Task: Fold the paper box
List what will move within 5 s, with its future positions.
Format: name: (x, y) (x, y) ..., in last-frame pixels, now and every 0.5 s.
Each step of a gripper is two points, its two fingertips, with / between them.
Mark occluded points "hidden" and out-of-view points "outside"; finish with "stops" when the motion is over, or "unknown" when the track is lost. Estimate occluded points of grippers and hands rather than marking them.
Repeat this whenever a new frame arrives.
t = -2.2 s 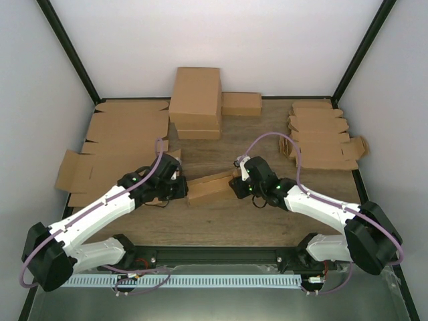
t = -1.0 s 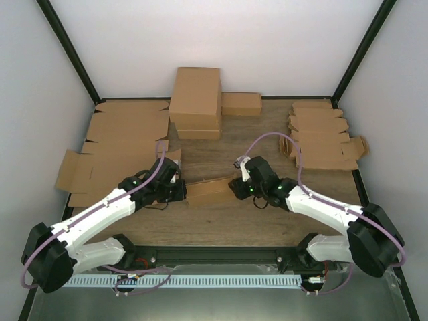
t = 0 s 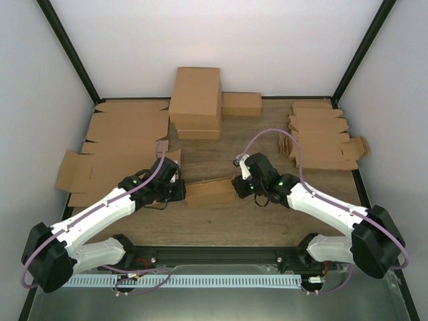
robot's left gripper: (185, 191)/(185, 191) (185, 191)/(185, 191) (186, 191)/(186, 191) (186, 191)/(187, 191) (187, 192)/(187, 192) (187, 192)/(187, 191) (187, 193)/(188, 192) (188, 194)/(189, 194) (185, 190)/(195, 189) (179, 181)/(187, 179) (187, 188)/(193, 186)
robot's right gripper: (232, 183)/(235, 182) (234, 183)/(235, 183) (234, 182)/(236, 182) (236, 182)/(236, 182) (235, 183)/(238, 183) (236, 182)/(238, 181) (236, 184)/(236, 184) (237, 186)/(238, 186) (232, 181)/(244, 178) (234, 169)/(244, 168) (234, 177)/(241, 176)

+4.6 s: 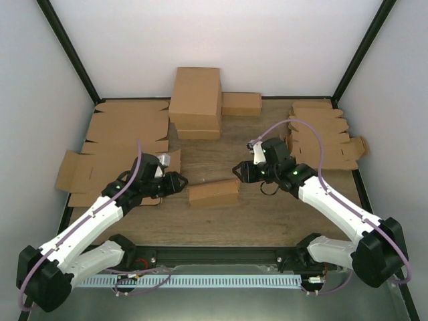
robot's left gripper: (180, 184)/(188, 181) (188, 188)/(193, 186) (189, 190)/(192, 188) (189, 195)/(192, 193) (189, 196)/(192, 195) (189, 185)/(191, 184) (196, 194)/(196, 194) (196, 195)/(197, 195) (193, 193)/(193, 193) stops
robot's right gripper: (234, 170)/(243, 168) (233, 178)/(240, 177) (234, 179)/(238, 178) (236, 184)/(239, 184) (235, 185)/(241, 184) (235, 176)/(237, 176) (228, 186)/(228, 186) stops

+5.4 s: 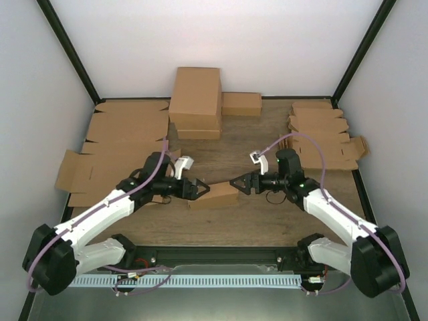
small brown cardboard box: (213, 195) (213, 195) (212, 193) (213, 198) (207, 179) (209, 182) (210, 183) (210, 181) (217, 163) (255, 119) (254, 107)
robot's left gripper: (194, 185)/(210, 189) (206, 179)/(221, 197) (208, 186)/(215, 198) (209, 187)/(215, 201) (204, 179)/(211, 191) (206, 184)/(213, 195) (207, 185)/(213, 197) (207, 185)/(213, 198) (207, 186)/(219, 212) (183, 173)/(208, 200) (158, 169)/(182, 190)
robot's right gripper: (231, 182)/(241, 178) (240, 180)/(256, 176) (246, 178)/(263, 176) (248, 165)/(264, 178) (238, 173)/(246, 195) (237, 170)/(242, 189) (236, 171)/(240, 187) (233, 174)/(237, 186) (239, 153)/(243, 163) (284, 112)/(286, 119) (285, 100)/(288, 107)

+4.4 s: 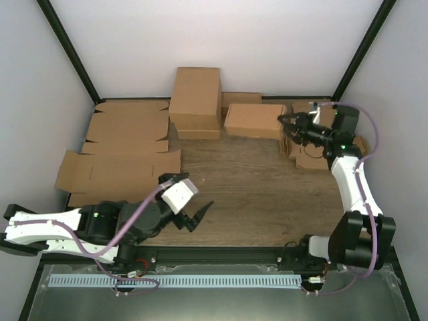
small brown cardboard box: (255, 121) (254, 109) (253, 97) (251, 85) (248, 91) (245, 96) (245, 96) (245, 96) (244, 95) (239, 94) (239, 94)
robot's left gripper: (190, 175)/(214, 202) (153, 168)/(176, 188) (170, 160)/(197, 178) (159, 140)/(184, 148) (149, 133)/(171, 134) (148, 132)/(170, 132) (148, 131)/(170, 131) (147, 132)/(170, 133) (148, 132)/(170, 133) (148, 133)/(170, 134) (145, 131)/(167, 128)
robot's right gripper: (278, 118)/(281, 126) (285, 101)/(289, 107) (281, 91)/(284, 96) (269, 83)/(272, 87) (259, 91)/(261, 98) (261, 90)/(270, 99) (263, 89)/(273, 94) (274, 91)/(274, 91) (267, 100)/(267, 100) (261, 97)/(262, 98) (263, 100)/(269, 102)

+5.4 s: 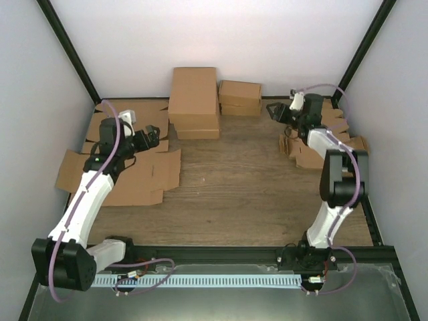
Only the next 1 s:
robot's left gripper: (137, 135)/(159, 129) (143, 166)/(162, 158) (141, 179)/(159, 173)
robot's right gripper: (267, 106)/(276, 109) (267, 146)/(284, 148) (271, 172)/(288, 173)

